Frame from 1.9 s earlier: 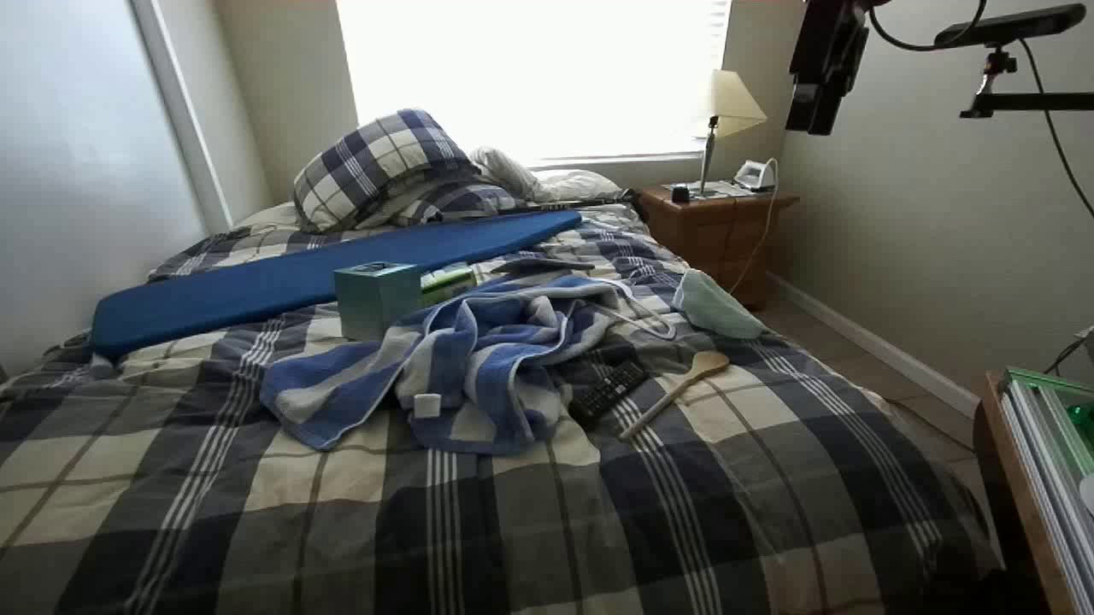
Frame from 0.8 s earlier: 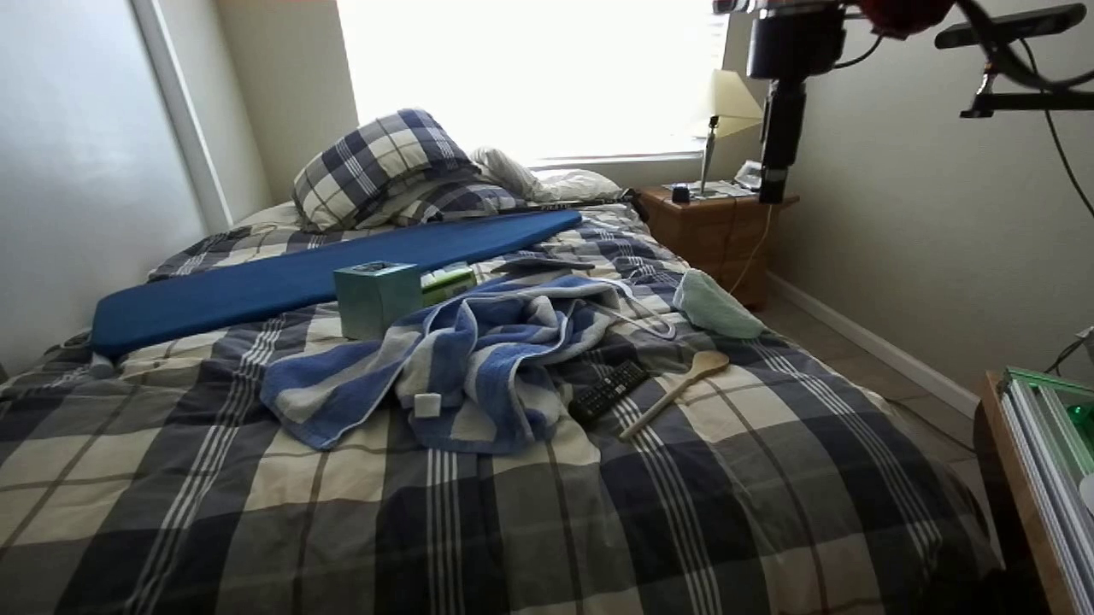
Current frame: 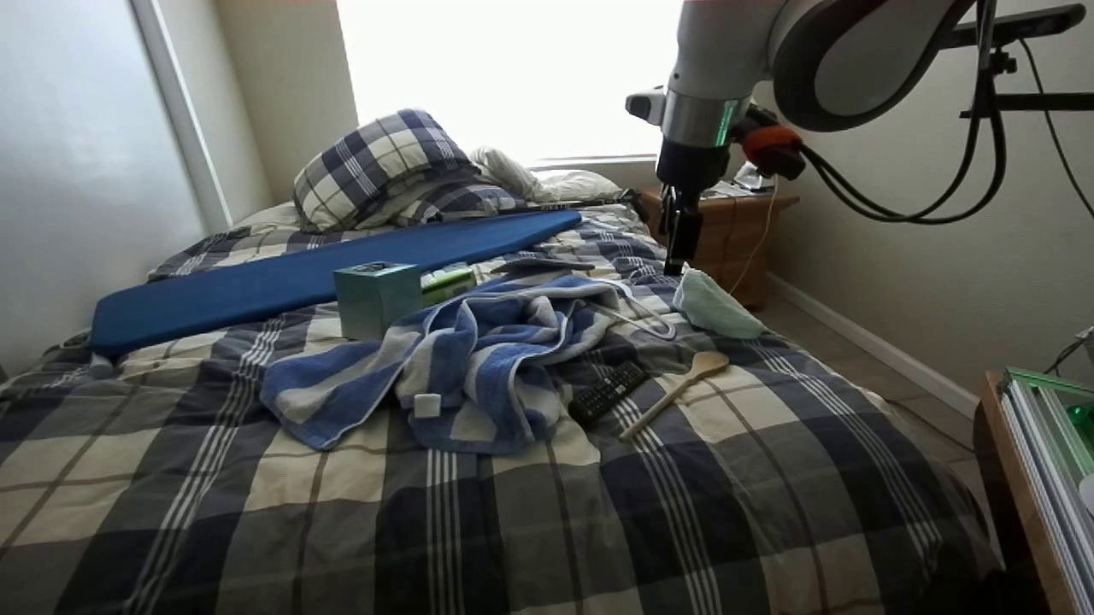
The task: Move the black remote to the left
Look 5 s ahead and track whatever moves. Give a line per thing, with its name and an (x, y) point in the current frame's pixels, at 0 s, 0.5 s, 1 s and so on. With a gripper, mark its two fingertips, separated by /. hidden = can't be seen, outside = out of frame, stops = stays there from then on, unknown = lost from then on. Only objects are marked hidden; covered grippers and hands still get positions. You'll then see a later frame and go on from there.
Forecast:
black remote: (609, 391) (609, 391) (609, 391) (609, 391) (609, 391) (609, 391) (609, 391) (607, 391) (606, 390) (586, 368) (559, 338)
gripper: (665, 236)/(670, 274) (662, 255)/(676, 293) (627, 298)/(652, 336) (612, 329)/(641, 367) (615, 336)/(643, 374) (606, 356)/(637, 393) (597, 371)/(630, 407) (591, 384)/(616, 412) (592, 389)/(608, 407) (576, 383)/(593, 402) (542, 335)/(560, 355)

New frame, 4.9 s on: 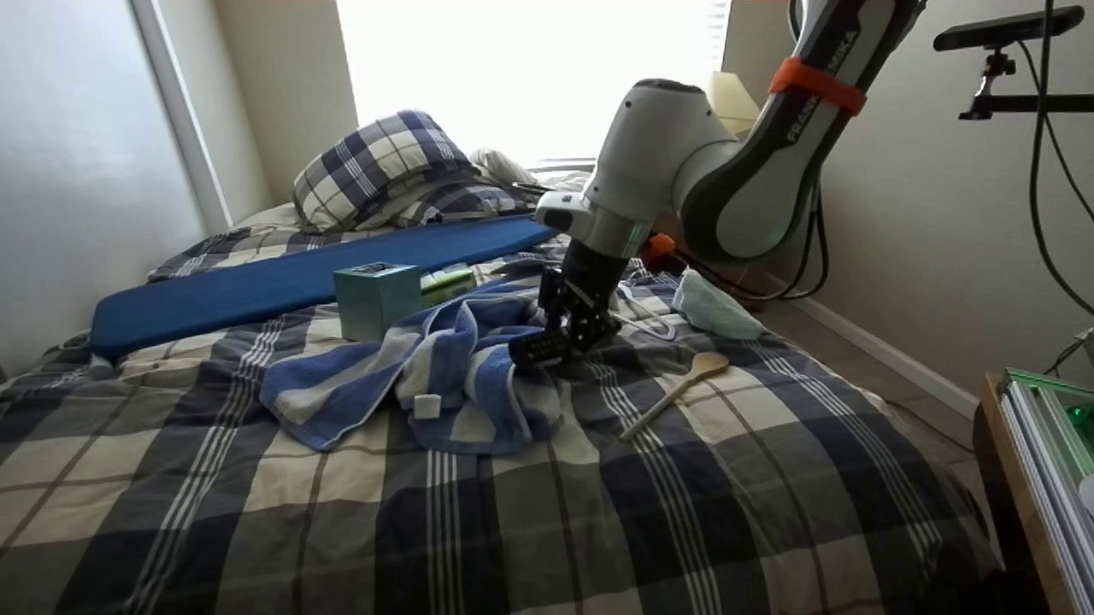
black remote: (562, 342) (537, 313) (510, 288) (427, 282) (332, 331) (306, 380) (311, 420) (318, 447) (326, 470) stops
gripper: (548, 343)/(566, 364) (502, 294)/(521, 314) (504, 294)/(523, 314) (424, 285)/(443, 307) (312, 336)/(328, 357) (302, 385)/(310, 404) (307, 427)/(307, 446) (319, 443)/(316, 463) (304, 405)/(297, 443) (300, 326)/(296, 362) (383, 328)/(392, 357)

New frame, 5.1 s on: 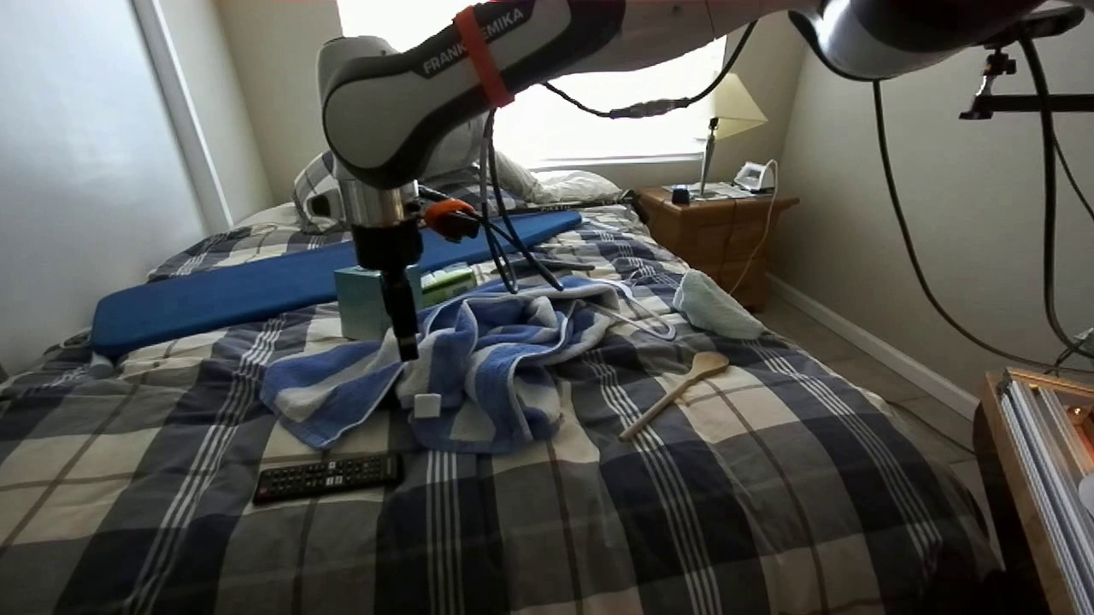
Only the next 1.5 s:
gripper: (402, 330)/(410, 358) (487, 316)/(484, 345) (582, 296)/(569, 327) (632, 293)/(617, 324)

